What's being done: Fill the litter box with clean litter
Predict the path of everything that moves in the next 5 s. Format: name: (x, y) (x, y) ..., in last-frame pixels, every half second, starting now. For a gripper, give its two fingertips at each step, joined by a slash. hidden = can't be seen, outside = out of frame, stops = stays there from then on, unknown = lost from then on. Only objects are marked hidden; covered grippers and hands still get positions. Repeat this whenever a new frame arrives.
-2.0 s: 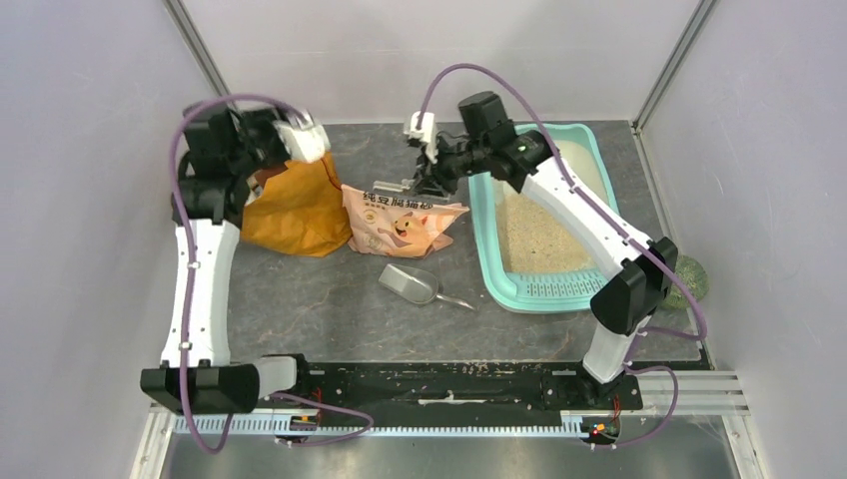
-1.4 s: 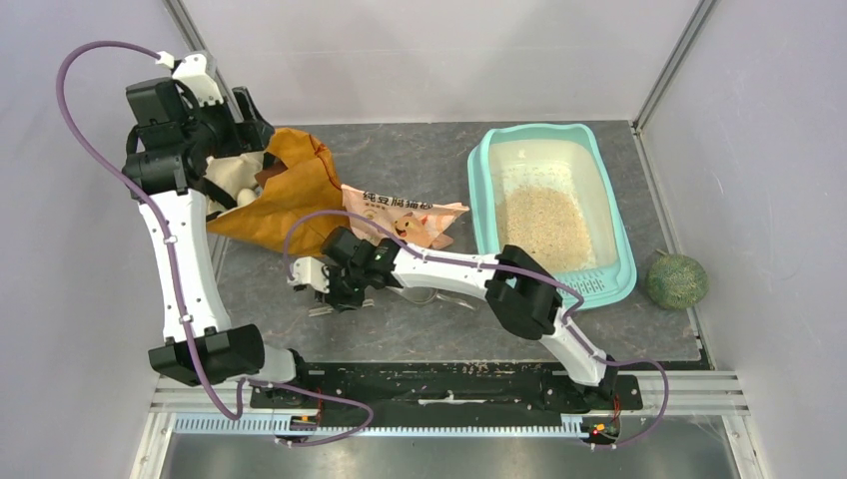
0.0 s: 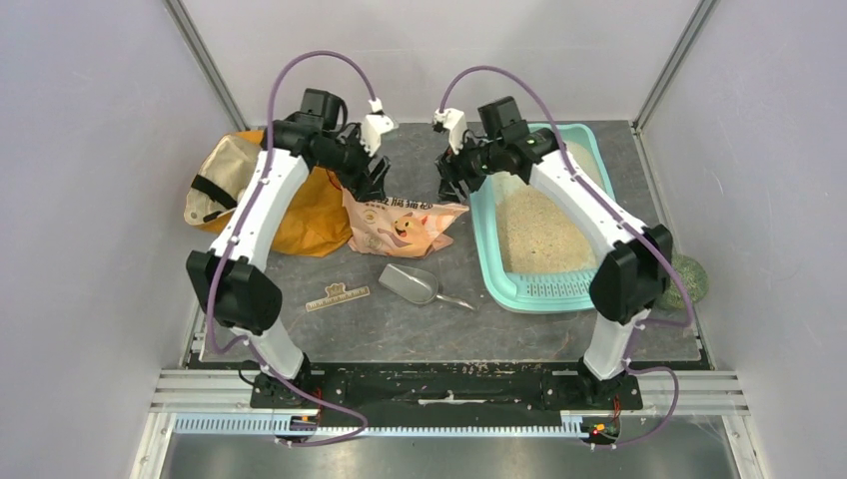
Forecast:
robot's left gripper: (369, 174)/(384, 196) (363, 180)/(377, 197) (327, 183)/(357, 176) (335, 197)/(362, 179) (354, 196)/(372, 180) (354, 195)/(376, 182) (366, 194)/(366, 194) (366, 202)/(366, 202) (368, 201)/(368, 201) (367, 199)/(367, 200) (333, 166)/(358, 189)
robot's right gripper: (437, 198)/(449, 180) (437, 209)/(440, 203) (436, 216)/(436, 216) (437, 213)/(437, 213) (436, 215)/(436, 215) (436, 216)/(436, 216) (438, 217)/(446, 187) (417, 206)/(426, 187) (401, 218)/(409, 202) (401, 209)/(401, 209) (406, 197)/(406, 197)

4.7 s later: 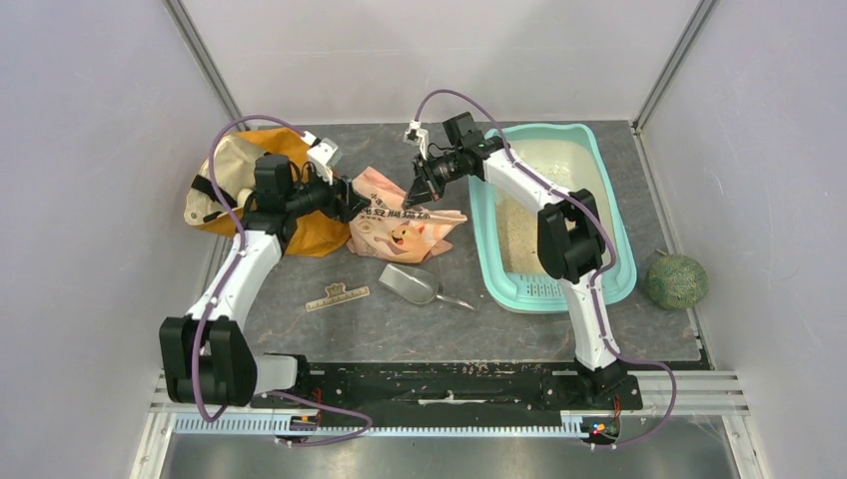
robot's left gripper: (352, 187)/(370, 200) (337, 156)/(358, 186) (368, 159)/(380, 195) (377, 159)/(381, 197) (383, 184)/(383, 184) (379, 190)/(379, 190) (378, 186)/(378, 186) (377, 191)/(377, 191) (369, 230)/(369, 230) (364, 223)/(365, 237) (345, 133)/(357, 147)
robot's right gripper: (403, 207)/(403, 207) (403, 190)/(403, 190) (399, 194)/(399, 194) (395, 197)/(395, 197) (392, 204)/(394, 193) (438, 198)/(446, 176) (435, 223)/(437, 209) (438, 219)/(438, 219) (433, 217)/(433, 217) stops

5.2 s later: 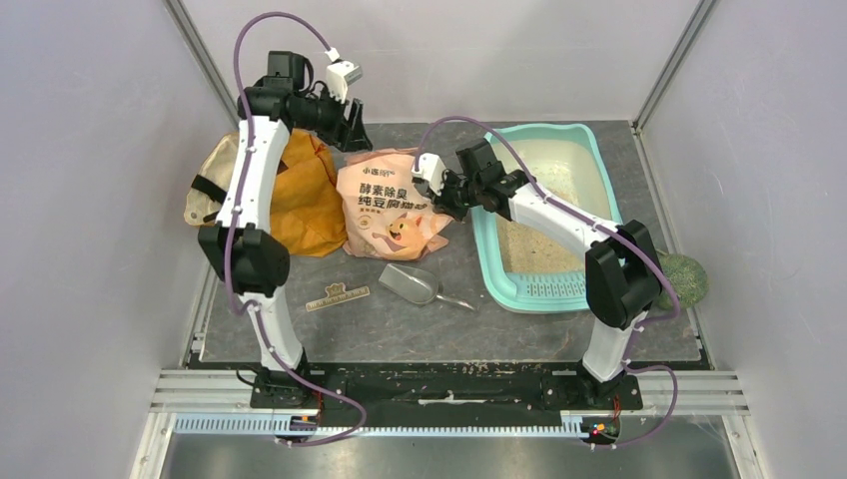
pink cat litter bag: (393, 206) (393, 206) (393, 206) (393, 209) (394, 218) (394, 222) (395, 227) stops
robot's left gripper: (355, 135)/(371, 146) (365, 155)/(383, 162) (345, 166)/(366, 165) (369, 165)/(371, 165) (362, 184)/(362, 184) (362, 183)/(362, 183) (362, 229)/(362, 229) (362, 236)/(362, 236) stops
robot's right gripper: (436, 209)/(436, 209) (436, 209)/(436, 209) (436, 209)/(436, 209) (436, 210)/(436, 210) (431, 214)/(441, 186) (413, 220)/(420, 201) (411, 208)/(411, 208) (414, 209)/(414, 209) (418, 220)/(422, 207) (415, 210)/(418, 188) (400, 221)/(401, 209)

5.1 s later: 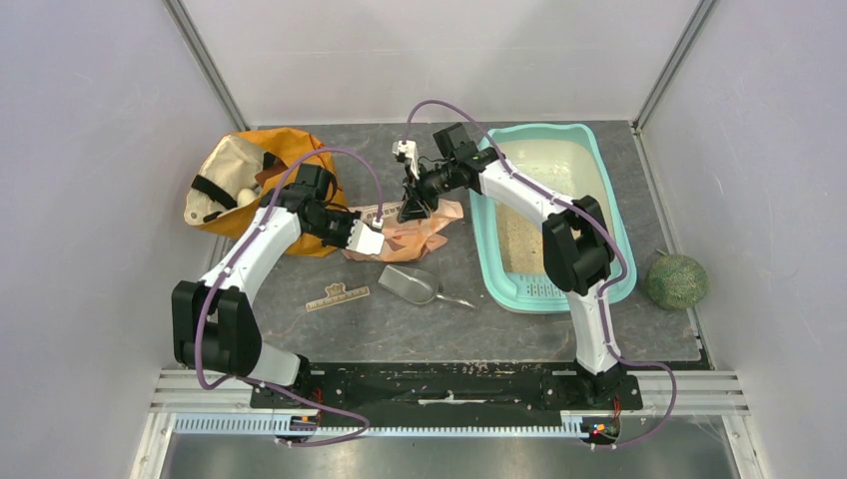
robot's left gripper: (360, 238)/(360, 238) (340, 210)/(343, 237) (363, 191)/(378, 217) (375, 204)/(380, 213) (371, 213)/(371, 213) (370, 214)/(370, 214) (371, 213)/(371, 213) (365, 208)/(366, 219) (342, 180)/(354, 217) (361, 198)/(365, 238) (364, 216)/(366, 229)
robot's right gripper: (399, 219)/(401, 210) (400, 211)/(400, 211) (400, 211)/(400, 211) (399, 210)/(399, 210) (416, 202)/(421, 178) (432, 217)/(433, 211) (435, 218)/(435, 218) (430, 204)/(430, 204) stops

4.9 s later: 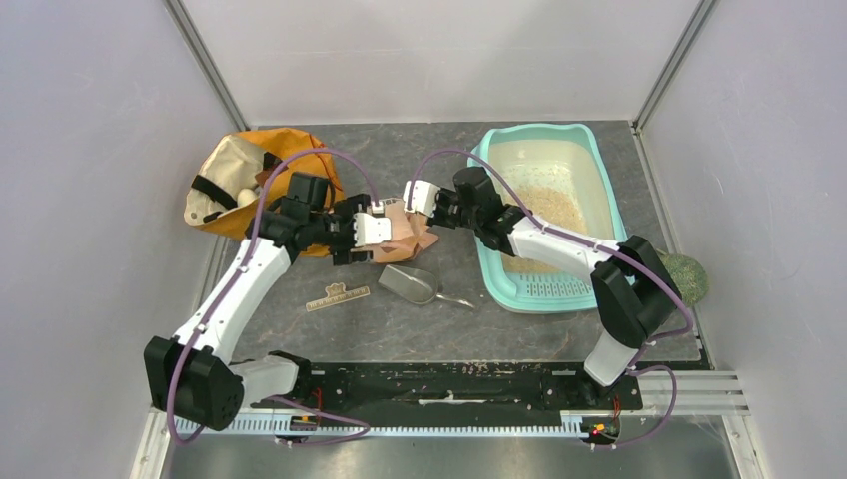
pink cat litter bag: (389, 232) (385, 226) (388, 239) (387, 245) (388, 245) (387, 241) (389, 227) (393, 213) (397, 208) stops
robot's left gripper: (365, 217)/(368, 251) (362, 195)/(362, 195) (361, 214)/(361, 214) (362, 220)/(362, 220) (363, 222)/(363, 222) (362, 214)/(362, 214) (361, 194)/(361, 194) (356, 184)/(356, 184) (368, 149)/(368, 151) (368, 153)/(372, 186) (418, 191)/(408, 227)
robot's right gripper: (427, 205)/(427, 205) (426, 233)/(429, 211) (432, 161)/(440, 142) (412, 219)/(415, 204) (413, 221)/(416, 207) (406, 219)/(406, 219) (406, 193)/(406, 193) (411, 198)/(411, 198) (419, 184)/(419, 184) (419, 191)/(419, 191) (411, 196)/(411, 196)

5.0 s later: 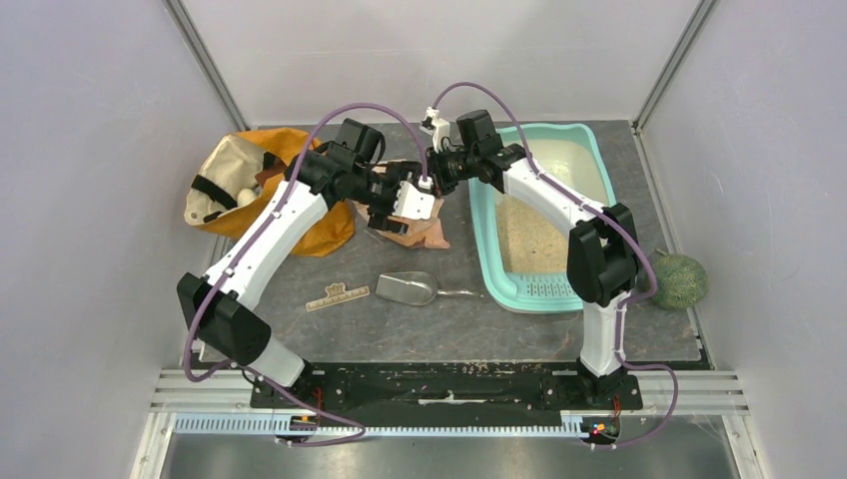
pink cat litter bag: (402, 206) (400, 206) (402, 207) (402, 211) (398, 216) (398, 216) (399, 216) (404, 216) (408, 216) (411, 218) (408, 224)
robot's left gripper: (417, 187)/(407, 224) (363, 133)/(368, 158) (380, 151)/(379, 178) (416, 197)/(408, 216) (417, 193)/(411, 207) (410, 204)/(405, 214) (406, 212)/(406, 212) (406, 216)/(402, 226) (398, 175)/(391, 212) (381, 170)/(381, 172) (371, 192)/(371, 192)
robot's right gripper: (411, 196)/(411, 196) (412, 200)/(412, 200) (412, 201)/(412, 201) (410, 200)/(410, 200) (410, 200)/(410, 200) (410, 201)/(410, 201) (414, 200)/(414, 200) (417, 196)/(417, 196) (419, 199)/(419, 199) (426, 206)/(426, 206) (426, 194)/(431, 183)

